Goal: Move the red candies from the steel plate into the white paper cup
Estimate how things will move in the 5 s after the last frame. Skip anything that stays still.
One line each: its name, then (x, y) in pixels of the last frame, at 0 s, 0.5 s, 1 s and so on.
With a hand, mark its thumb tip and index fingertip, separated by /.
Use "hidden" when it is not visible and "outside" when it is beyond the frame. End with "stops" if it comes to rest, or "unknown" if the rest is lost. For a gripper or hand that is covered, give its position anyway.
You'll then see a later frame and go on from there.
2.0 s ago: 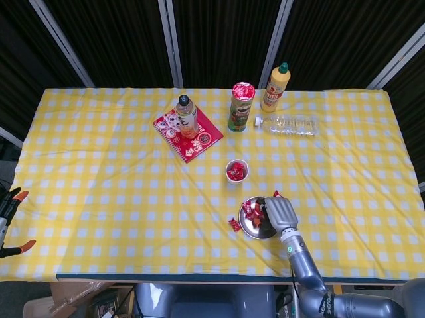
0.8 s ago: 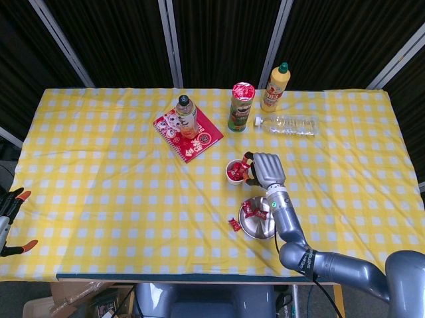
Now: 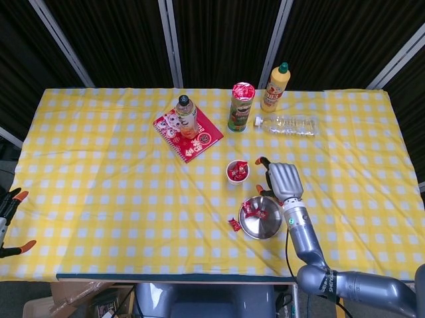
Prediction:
red wrapped candy: (278, 197) (278, 197) (278, 197) (278, 197) (278, 197) (279, 198) (279, 196) (269, 185) (249, 176) (238, 173) (236, 173)
right robot hand: (258, 185)/(256, 164) (274, 200)/(273, 181) (276, 197)/(277, 182) (274, 198)/(275, 184) (274, 200)/(274, 187) (277, 200)/(277, 192) (277, 198)/(278, 192) (268, 187)/(268, 181) (248, 178)/(247, 173) (237, 175)/(235, 164) (239, 181)/(235, 163)

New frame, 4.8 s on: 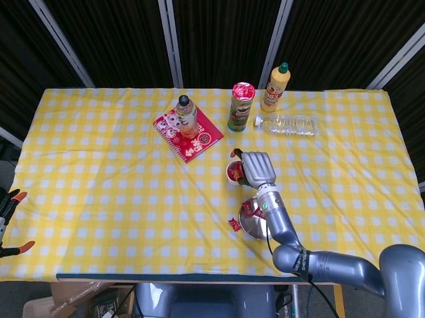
red wrapped candy: (234, 225) (234, 225) (234, 225) (235, 225) (236, 227) (236, 225) (235, 204) (236, 181) (236, 170) (238, 172) (239, 172)
right robot hand: (236, 174)/(232, 156) (241, 196)/(237, 178) (234, 228)/(228, 215) (232, 233)/(227, 220) (233, 231)/(232, 223) (234, 228)/(232, 222) (232, 207)/(231, 201) (233, 184)/(232, 178) (234, 173)/(233, 167) (235, 173)/(231, 159) (244, 188)/(240, 172)

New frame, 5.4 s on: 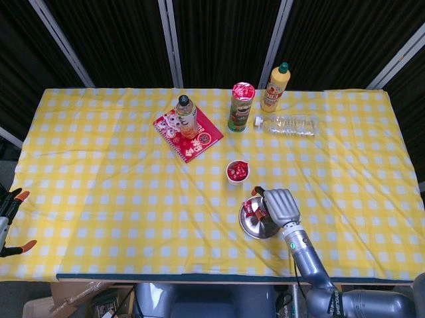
red wrapped candy: (261, 213) (261, 213) (262, 216) (264, 218) (267, 217) (271, 216) (272, 215) (264, 201) (247, 179) (238, 169) (236, 171)
right robot hand: (257, 211)/(253, 195) (257, 217)/(255, 202) (258, 220)/(258, 210) (259, 220)/(259, 213) (263, 219)/(263, 213) (268, 218)/(267, 212) (268, 217)/(267, 211) (261, 203)/(259, 198) (245, 181)/(243, 176) (236, 173)/(234, 166) (234, 177)/(231, 165)

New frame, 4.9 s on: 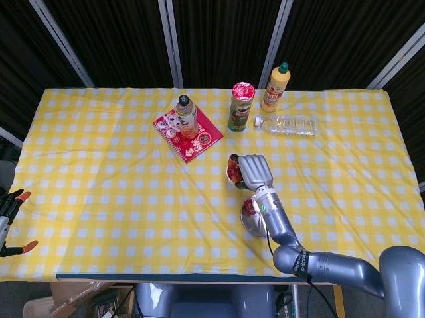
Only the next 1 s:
left robot hand: (38, 242)/(31, 192) (37, 240)/(28, 191) (32, 237)/(19, 189)
right robot hand: (234, 176)/(230, 166) (235, 180)/(231, 161) (290, 202)/(286, 166)

